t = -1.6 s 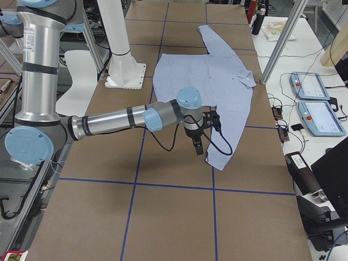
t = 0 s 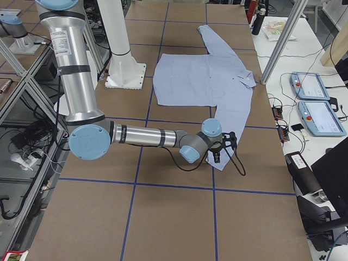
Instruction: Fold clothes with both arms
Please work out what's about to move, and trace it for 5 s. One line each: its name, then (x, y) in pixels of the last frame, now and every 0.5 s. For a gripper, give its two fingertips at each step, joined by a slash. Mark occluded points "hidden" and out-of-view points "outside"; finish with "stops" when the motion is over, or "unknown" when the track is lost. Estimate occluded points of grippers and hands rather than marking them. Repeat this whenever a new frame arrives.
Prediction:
light blue long-sleeved shirt: (210, 89) (210, 89) (210, 89) (210, 88) (209, 86) (208, 83) (207, 81) (206, 79) stops
robot's right gripper: (216, 148)/(218, 160) (211, 153)/(212, 163) (209, 154)/(210, 163) (211, 156)/(211, 157) (219, 140)/(219, 141) (230, 107)/(230, 108) (225, 78)/(225, 79) (219, 67)/(219, 67) (213, 64)/(213, 65) (211, 57)/(212, 60) (217, 50)/(218, 58)

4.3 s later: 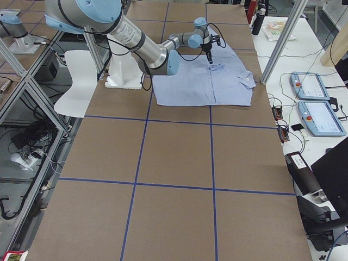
robot's left gripper: outside outside outside outside outside (206, 2)/(203, 6) (203, 13)/(201, 18) (202, 18)/(200, 22) (202, 24)/(201, 27) (201, 26)/(200, 30) (201, 28)/(200, 31)
robot's right gripper: (211, 62)/(211, 63) (213, 51)/(213, 58) (222, 53)/(224, 60) (227, 65)/(230, 74) (222, 92)/(229, 102) (204, 121)/(212, 133) (195, 133)/(202, 147) stops

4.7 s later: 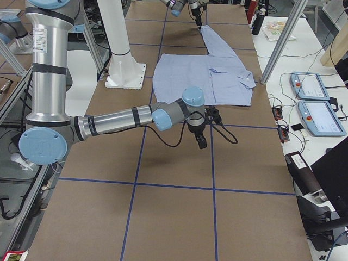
robot's left gripper: (201, 27)/(200, 30) (200, 28)/(200, 31) (200, 30)/(200, 31) (198, 30)/(198, 30) (203, 29)/(203, 29) (211, 35)/(211, 35) (211, 51)/(211, 52) (215, 58)/(216, 58) (208, 69)/(209, 69) (199, 74)/(203, 78) (202, 74)/(206, 79)

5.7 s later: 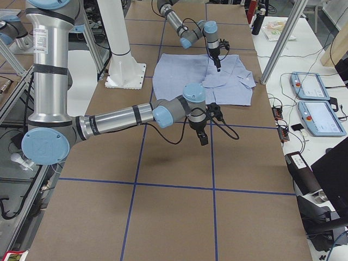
robot's left gripper: (215, 66)/(218, 72) (212, 69)/(214, 75) (207, 74)/(208, 80) (204, 77)/(206, 83) (202, 78)/(203, 83) (196, 70)/(197, 75) (189, 55)/(189, 60) (180, 41)/(179, 45) (171, 42)/(170, 46) (168, 47)/(167, 52) (168, 50)/(167, 55)
robot's right gripper: (196, 130)/(203, 144) (196, 130)/(203, 144) (196, 130)/(203, 144) (196, 130)/(203, 144) (196, 129)/(203, 143) (197, 120)/(201, 135) (188, 104)/(189, 117) (172, 90)/(170, 102) (159, 90)/(157, 101) stops

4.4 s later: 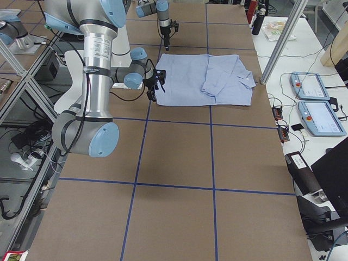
robot's left gripper: (168, 46)/(167, 51) (168, 49)/(167, 55) (167, 52)/(166, 56) (166, 53)/(166, 56) (166, 53)/(165, 56) (165, 54)/(165, 57) (164, 55)/(163, 57) (163, 55)/(163, 55) (162, 51)/(162, 51) stops
robot's right gripper: (157, 90)/(155, 101) (157, 90)/(155, 101) (158, 90)/(155, 101) (158, 90)/(156, 101) (158, 90)/(156, 101) (158, 91)/(155, 102) (158, 91)/(155, 102) (157, 91)/(155, 102) (157, 92)/(155, 103) (156, 94)/(153, 105) (156, 97)/(154, 104)

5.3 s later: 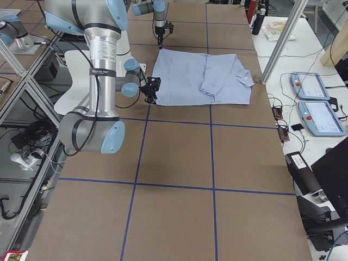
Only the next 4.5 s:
light blue long-sleeved shirt: (201, 79) (201, 79) (201, 79) (201, 79) (201, 79) (201, 79) (199, 79) (194, 77) (189, 75) (194, 77)
robot's left gripper: (161, 50)/(161, 50) (161, 50)/(161, 50) (161, 50)/(161, 50) (161, 50)/(161, 50) (161, 50)/(161, 50) (161, 50)/(161, 50) (160, 50)/(160, 50) (157, 44)/(157, 44) (149, 32)/(148, 32) (168, 35)/(168, 35)
robot's right gripper: (156, 99)/(155, 104) (156, 101)/(155, 105) (156, 102)/(155, 106) (156, 103)/(155, 106) (156, 103)/(156, 106) (157, 102)/(156, 104) (157, 102)/(157, 102) (151, 87)/(151, 87) (145, 72)/(145, 72) (166, 72)/(166, 72)

